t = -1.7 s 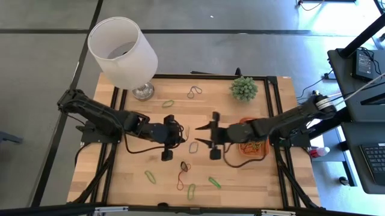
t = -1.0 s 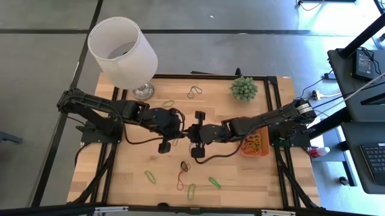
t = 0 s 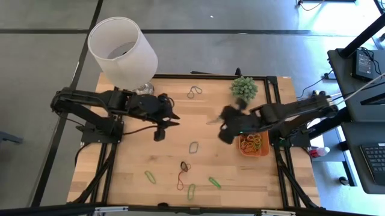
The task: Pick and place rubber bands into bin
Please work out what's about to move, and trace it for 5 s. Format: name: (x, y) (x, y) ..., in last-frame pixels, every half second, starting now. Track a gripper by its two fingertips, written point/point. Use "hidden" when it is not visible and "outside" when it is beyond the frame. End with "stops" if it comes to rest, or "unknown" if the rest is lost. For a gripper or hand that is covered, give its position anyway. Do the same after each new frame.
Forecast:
grey rubber band: (213, 121) hidden hidden hidden hidden (251, 137) (251, 137) (251, 137) hidden hidden hidden
robot's left gripper: (180, 119)/(180, 124) (174, 123)/(174, 125) (171, 130)/(171, 130) (166, 134)/(166, 134) (163, 134)/(163, 134) (158, 130)/(158, 130) (152, 127)/(152, 127) stops
robot's right gripper: (220, 118)/(220, 117) (251, 133)/(251, 133) (254, 142)/(256, 142) (252, 139)/(260, 136) (212, 146)/(215, 140) (212, 174)/(216, 167) (214, 192)/(218, 185) (221, 188)/(221, 187) (229, 164)/(229, 164) (252, 144)/(252, 144) (257, 141)/(257, 141)

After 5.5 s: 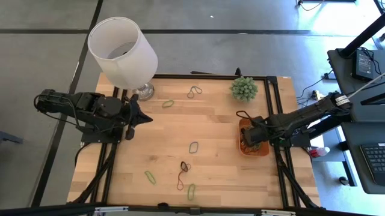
blue-grey rubber band: (194, 147) (194, 147) (194, 147) (194, 147) (194, 147) (194, 146) (198, 141) (217, 139) (236, 138) (248, 137) (248, 137)
robot's left gripper: (153, 120)/(153, 121) (153, 118)/(153, 118) (153, 118)/(153, 118) (153, 118)/(153, 118) (152, 121)/(152, 121) (151, 121)/(151, 121) (151, 122)/(151, 122) (159, 125)/(159, 125) (175, 138)/(175, 138) (167, 145)/(167, 145) (153, 152)/(154, 157)
robot's right gripper: (255, 140)/(260, 138) (248, 131)/(254, 129) (207, 129)/(209, 125) (193, 141)/(194, 136) (195, 145)/(195, 140) (197, 144)/(197, 144) (205, 135)/(205, 135) (243, 128)/(243, 128) (256, 133)/(256, 133) (254, 135)/(257, 133) (254, 130)/(259, 125)

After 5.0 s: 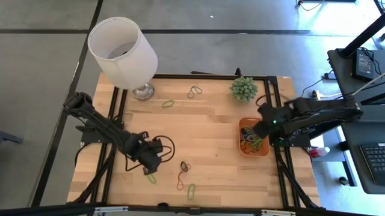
light green rubber band: (150, 177) hidden hidden hidden (170, 146) (179, 135) (182, 128) hidden hidden hidden (254, 136)
robot's left gripper: (153, 152)/(154, 157) (149, 167)/(148, 174) (145, 173)/(145, 174) (157, 163)/(157, 163) (168, 142)/(168, 142) (178, 130)/(178, 130) (180, 126)/(180, 126) (181, 122)/(181, 125) (176, 114)/(176, 121) stops
robot's right gripper: (254, 130)/(259, 125) (246, 120)/(248, 114) (239, 122)/(242, 116) (221, 129)/(224, 123) (187, 144)/(187, 136) (179, 140)/(181, 132) (177, 133)/(179, 129) (182, 126)/(183, 126) (227, 115)/(227, 115) (253, 129)/(253, 129) (255, 130)/(259, 128)

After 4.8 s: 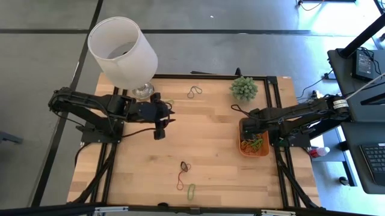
robot's left gripper: (174, 114)/(175, 120) (174, 113)/(176, 119) (176, 108)/(178, 112) (170, 103)/(173, 107) (166, 104)/(169, 107) (174, 112)/(174, 112) (181, 111)/(181, 111) (183, 109)/(186, 112) (179, 113)/(184, 116) (182, 116)/(182, 116) (190, 121)/(190, 121)
robot's right gripper: (256, 130)/(258, 129) (254, 130)/(261, 127) (248, 131)/(254, 127) (241, 126)/(245, 123) (238, 114)/(243, 111) (235, 112)/(239, 108) (224, 118)/(228, 112) (222, 122)/(225, 116) (222, 122)/(225, 116) (220, 120)/(222, 114) (207, 124)/(208, 116)

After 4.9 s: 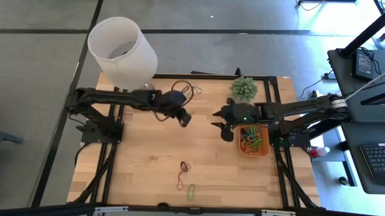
light green rubber band: hidden (196, 130) (197, 134) (199, 132) (202, 133) (219, 122) hidden hidden hidden hidden (247, 129)
robot's left gripper: (189, 115)/(189, 115) (196, 133)/(196, 133) (198, 135)/(198, 135) (199, 135)/(199, 135) (199, 131)/(200, 132) (196, 125)/(198, 127) (181, 119)/(182, 120) (170, 118)/(170, 118) (161, 113)/(161, 113) (159, 110)/(159, 110) (155, 108)/(155, 108)
robot's right gripper: (212, 124)/(213, 116) (201, 137)/(200, 128) (199, 135)/(199, 128) (198, 131)/(198, 130) (201, 128)/(201, 128) (228, 117)/(228, 117) (252, 128)/(252, 128) (252, 132)/(257, 131) (248, 134)/(255, 133) (249, 134)/(256, 133) (216, 99)/(222, 96)

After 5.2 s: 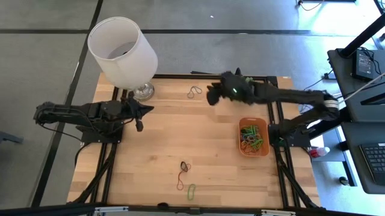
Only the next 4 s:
robot's right gripper: (207, 87)/(212, 85) (198, 83)/(202, 79) (194, 89)/(200, 86) (192, 96)/(195, 96) (187, 89)/(189, 88) (198, 85)/(200, 83) (201, 89)/(203, 87) (210, 97)/(210, 97) (208, 97)/(208, 97)

